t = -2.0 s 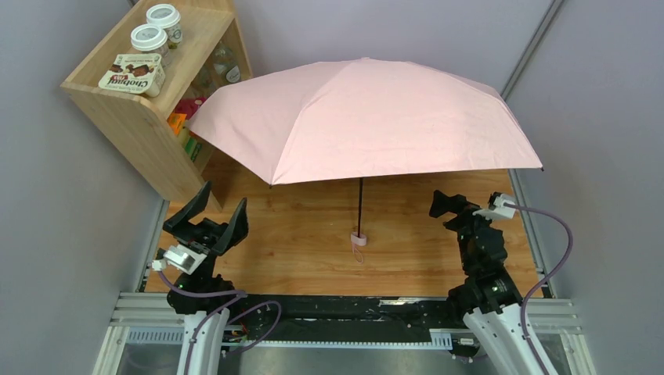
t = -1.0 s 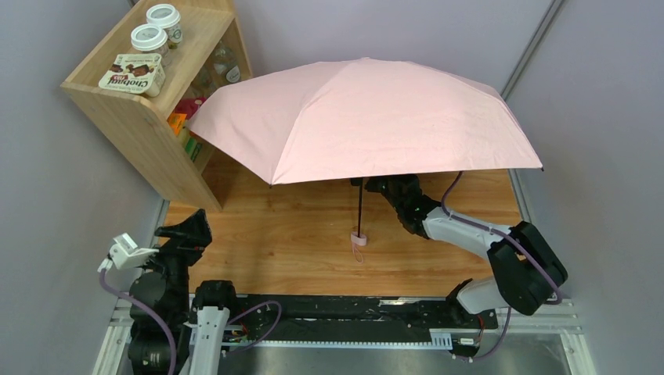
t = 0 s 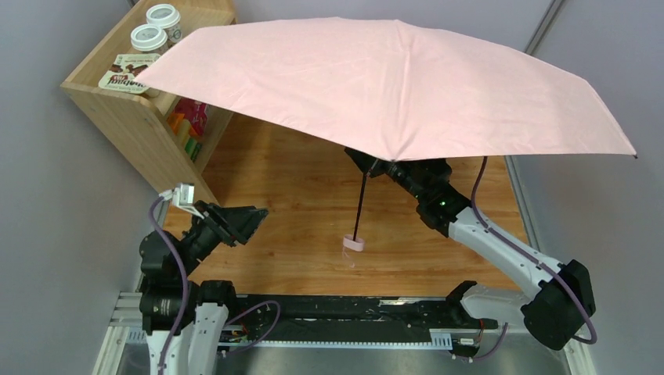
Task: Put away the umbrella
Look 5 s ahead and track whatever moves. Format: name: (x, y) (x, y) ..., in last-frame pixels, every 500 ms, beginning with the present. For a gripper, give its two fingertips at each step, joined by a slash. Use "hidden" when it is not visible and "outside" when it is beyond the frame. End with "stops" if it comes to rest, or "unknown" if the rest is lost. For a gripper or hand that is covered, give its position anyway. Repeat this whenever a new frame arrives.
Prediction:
pink umbrella: (386, 93) (384, 79) (379, 75) (382, 77) (388, 83) (395, 93) (398, 101) (402, 110) (390, 96) (385, 86) (382, 81)
robot's left gripper: (254, 206)/(266, 207) (297, 194)/(301, 200) (353, 209)/(360, 217) (367, 209)/(372, 213) (365, 214)/(365, 214) (363, 220)/(363, 220) (363, 219)/(363, 219) (364, 223)/(364, 223) (356, 212)/(356, 212) (349, 203)/(349, 203) (346, 200)/(346, 200)
robot's right gripper: (347, 148)/(348, 148) (344, 146)/(345, 146) (343, 151)/(344, 151) (345, 153)/(345, 153) (350, 138)/(360, 137) (381, 74)/(387, 86) (396, 64)/(397, 70) (396, 74)/(397, 75) (373, 80)/(382, 90) (366, 94)/(390, 108) (376, 67)/(399, 80)

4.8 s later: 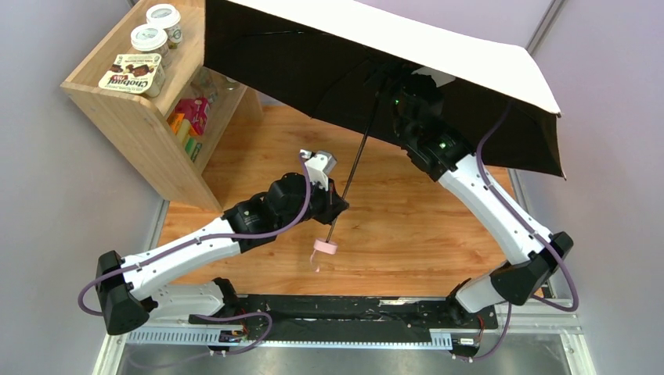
pink umbrella: (384, 83) (380, 80) (382, 81) (384, 86) (385, 108) (386, 130) (385, 112) (388, 91) (392, 92) stops
robot's left gripper: (347, 202)/(347, 202) (345, 198)/(345, 198) (340, 193)/(340, 193) (337, 196)/(337, 196) (335, 194)/(351, 203) (370, 202)/(378, 211) (375, 201)/(375, 201) (356, 189)/(356, 189) stops
robot's right gripper: (375, 66)/(399, 83) (376, 77)/(402, 87) (377, 96)/(396, 111) (350, 123)/(350, 123) (355, 129)/(355, 129) (361, 142)/(361, 142) (369, 145)/(367, 142) (369, 105)/(386, 115) (381, 86)/(399, 105) (387, 74)/(400, 89) (382, 70)/(388, 78)

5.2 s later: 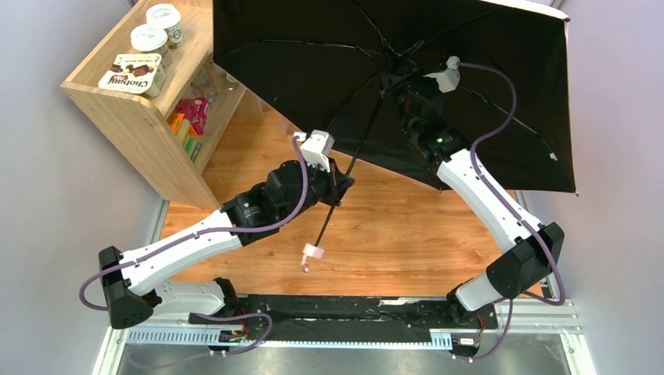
pink umbrella: (396, 91) (407, 120) (383, 103) (378, 102) (371, 114) (364, 125) (359, 132) (347, 170) (354, 158) (363, 156) (365, 161)
robot's left gripper: (354, 180)/(354, 180) (357, 209)/(357, 209) (340, 210)/(356, 217) (340, 230)/(346, 232) (352, 209)/(352, 209) (343, 201)/(355, 205) (350, 212)/(351, 212) (350, 200)/(350, 200) (337, 204)/(351, 209) (315, 241)/(320, 251) (321, 195)/(318, 216)
robot's right gripper: (387, 77)/(389, 79) (377, 124)/(379, 125) (374, 102)/(377, 104) (373, 91)/(378, 92) (359, 145)/(364, 145) (353, 139)/(358, 139) (352, 134)/(358, 134) (343, 176)/(348, 176) (349, 167)/(354, 167) (352, 155)/(357, 154) (351, 164)/(356, 162)

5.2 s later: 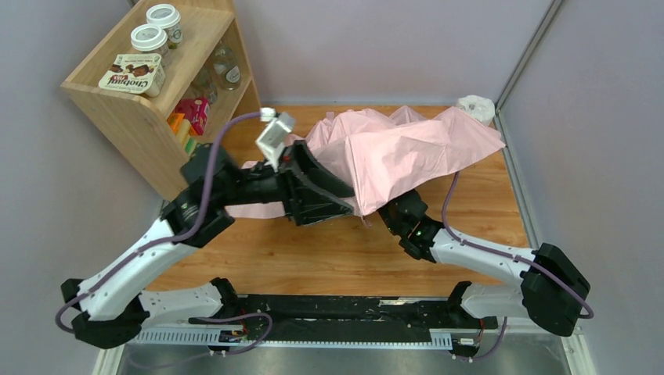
pink umbrella: (365, 164) (372, 176) (377, 190) (378, 200) (371, 201) (348, 212) (329, 221) (328, 222) (329, 222) (335, 216) (354, 191)
robot's left gripper: (354, 190)/(352, 207) (352, 174)/(362, 183) (311, 181)/(324, 193) (332, 163)/(352, 171) (347, 161)/(347, 161) (343, 162)/(343, 162) (339, 165)/(339, 165) (342, 162)/(342, 162) (347, 163)/(347, 163) (343, 165)/(346, 168) (310, 177)/(312, 184)
robot's right gripper: (350, 164)/(355, 162) (357, 190)/(361, 187) (363, 181)/(367, 178) (356, 192)/(359, 188) (355, 197)/(358, 192) (358, 201)/(376, 185) (348, 230)/(362, 212) (338, 231)/(349, 214) (331, 237)/(344, 220) (329, 219)/(330, 219) (348, 187)/(348, 187)

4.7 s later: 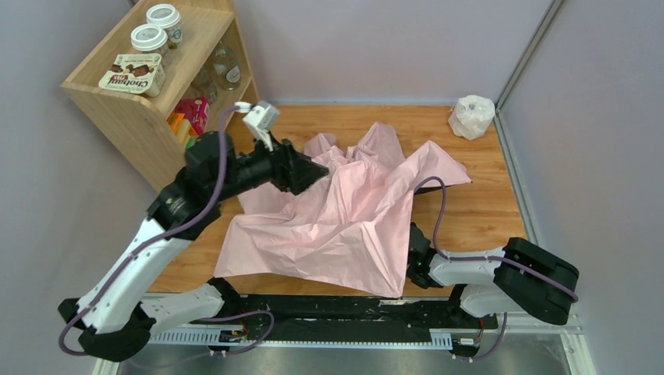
pink umbrella: (340, 211) (363, 177) (373, 164) (352, 179) (342, 187) (342, 186) (342, 188) (344, 185) (345, 186) (352, 184) (326, 169)
robot's left gripper: (313, 159)/(329, 168) (346, 192)/(346, 199) (359, 181)/(362, 186) (379, 171)/(383, 175) (338, 167)/(346, 182) (319, 177)/(334, 186) (314, 178)/(332, 186) (334, 172)/(348, 182) (341, 174)/(350, 183) (348, 178)/(348, 178) (313, 180)/(315, 182)
robot's right gripper: (337, 211)/(337, 210) (355, 173)/(355, 173) (356, 183)/(356, 183) (341, 210)/(341, 210) (344, 213)/(344, 213) (344, 212)/(344, 212) (343, 221)/(343, 221) (341, 226)/(341, 226) (341, 227)/(341, 227) (340, 225)/(340, 225) (359, 254)/(370, 234)

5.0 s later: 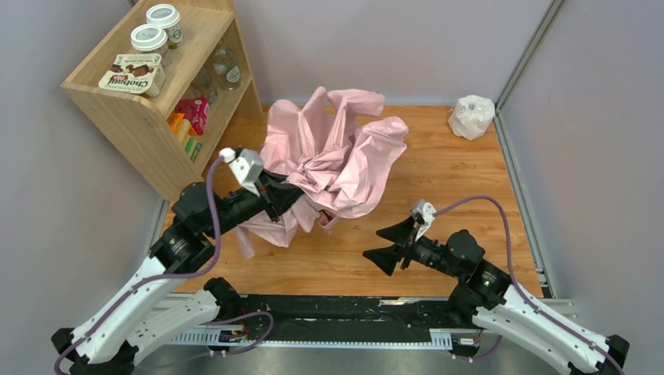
pink umbrella: (324, 168) (325, 184) (326, 201) (326, 207) (340, 199) (337, 204) (337, 212) (337, 222) (333, 223) (324, 230) (312, 244)
robot's left gripper: (308, 180)/(310, 183) (301, 201)/(303, 204) (304, 217)/(305, 220) (303, 227)/(304, 231) (325, 205)/(326, 208) (328, 208)/(328, 211) (327, 219)/(327, 223) (327, 232)/(326, 235) (328, 233)/(327, 237) (332, 236)/(332, 240) (334, 238)/(333, 242)
robot's right gripper: (363, 254)/(375, 234) (385, 208)/(399, 189) (372, 210)/(386, 189) (367, 219)/(372, 206) (314, 224)/(314, 224) (328, 229)/(338, 211) (356, 246)/(373, 211) (351, 251)/(364, 214) (328, 248)/(337, 212) (317, 252)/(318, 216) (316, 258)/(311, 244)

